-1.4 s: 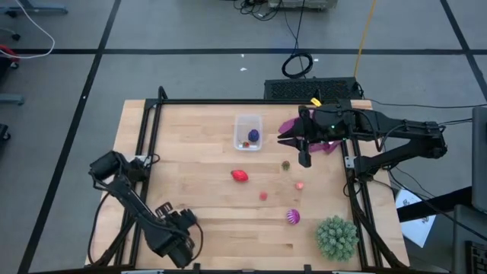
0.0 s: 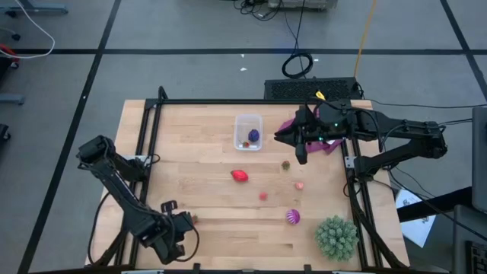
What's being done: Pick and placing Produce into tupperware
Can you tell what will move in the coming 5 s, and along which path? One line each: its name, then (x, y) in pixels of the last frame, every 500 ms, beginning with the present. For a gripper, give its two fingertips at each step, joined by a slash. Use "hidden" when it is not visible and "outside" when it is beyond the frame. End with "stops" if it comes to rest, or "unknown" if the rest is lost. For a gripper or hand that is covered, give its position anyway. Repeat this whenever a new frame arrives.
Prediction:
small strawberry with green top: (194, 219) (194, 219) (194, 219) (194, 219) hidden hidden hidden (195, 206) (214, 163) (238, 126) (248, 122)
robot's left gripper: (184, 227)/(185, 232) (187, 222)/(188, 227) (185, 218)/(187, 228) (190, 214)/(193, 224) (192, 212)/(194, 221) (193, 212)/(195, 219) (192, 212)/(195, 220) (193, 207)/(196, 215) (220, 170)/(223, 178) (241, 118)/(244, 124) (253, 124)/(256, 130)

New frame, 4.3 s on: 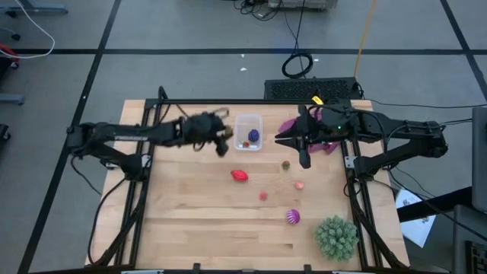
small strawberry with green top: (228, 131) (248, 122) (248, 123) hidden hidden hidden hidden hidden hidden hidden hidden
robot's left gripper: (230, 129)/(234, 135) (254, 125)/(256, 130) (240, 125)/(244, 130) (241, 124)/(245, 130) (246, 123)/(249, 128) (249, 122)/(252, 128) (246, 126)/(249, 131) stops

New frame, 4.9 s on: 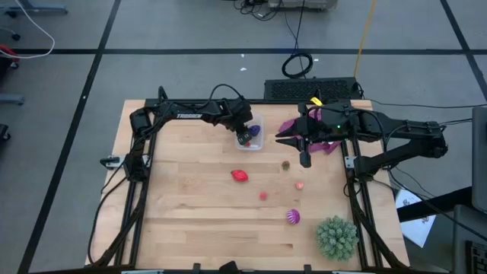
robot's left gripper: (244, 127)/(248, 133) (246, 125)/(250, 133) (242, 115)/(246, 124) (199, 123)/(205, 133) (189, 147)/(195, 155) (193, 148)/(199, 156) (191, 148)/(196, 157) (180, 138)/(186, 147) stops
robot's right gripper: (276, 140)/(276, 136) (276, 140)/(276, 136) (276, 140)/(276, 137) (281, 148)/(281, 144) (273, 166)/(272, 162) (253, 175)/(252, 165) (239, 170)/(238, 160) (238, 176)/(239, 165) (235, 181)/(236, 168) (237, 181)/(238, 169) (239, 182)/(240, 170)

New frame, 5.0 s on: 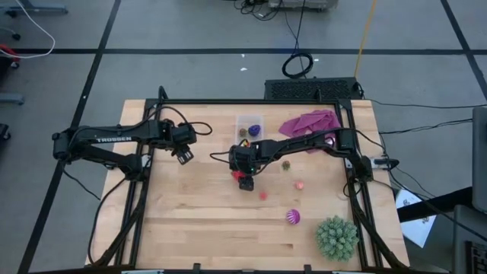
large red strawberry: (240, 176) (240, 176) (240, 175) (239, 174) (238, 162) (239, 147) (245, 142) (250, 137) stops
robot's right gripper: (239, 182)/(240, 170) (239, 182)/(240, 170) (239, 181)/(240, 171) (239, 181)/(241, 171) (236, 173)/(237, 163) (237, 141)/(240, 130) (242, 134)/(246, 125) (247, 141)/(251, 131) (248, 139)/(252, 130) (245, 139)/(249, 130) (246, 143)/(250, 134)

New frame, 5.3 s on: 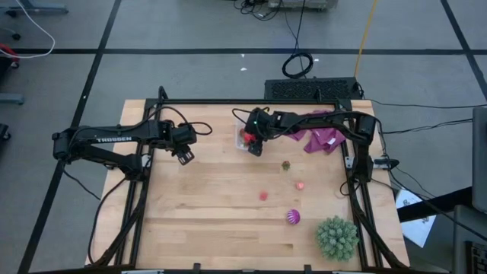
robot's right gripper: (247, 144)/(250, 135) (247, 145)/(250, 136) (246, 145)/(249, 134) (238, 143)/(241, 130) (266, 169)/(267, 156) (281, 176)/(284, 163) (286, 170)/(290, 158) (292, 163)/(296, 151) (297, 164)/(302, 151) (295, 172)/(299, 160) (293, 172)/(296, 160)

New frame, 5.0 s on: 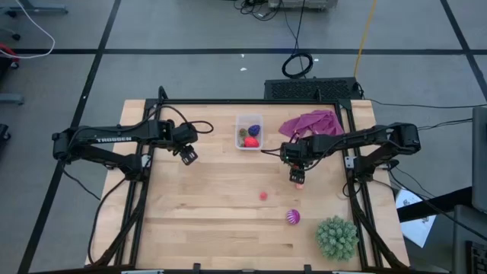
small strawberry with green top: hidden hidden hidden hidden hidden hidden hidden hidden hidden (266, 145) (248, 132)
robot's right gripper: (293, 172)/(296, 160) (293, 172)/(296, 160) (292, 172)/(296, 160) (294, 173)/(298, 162) (293, 174)/(297, 162) (293, 172)/(296, 163) (293, 170)/(295, 164) (293, 170)/(295, 164) (284, 164)/(286, 159) (264, 147)/(265, 140) (246, 133)/(247, 126)

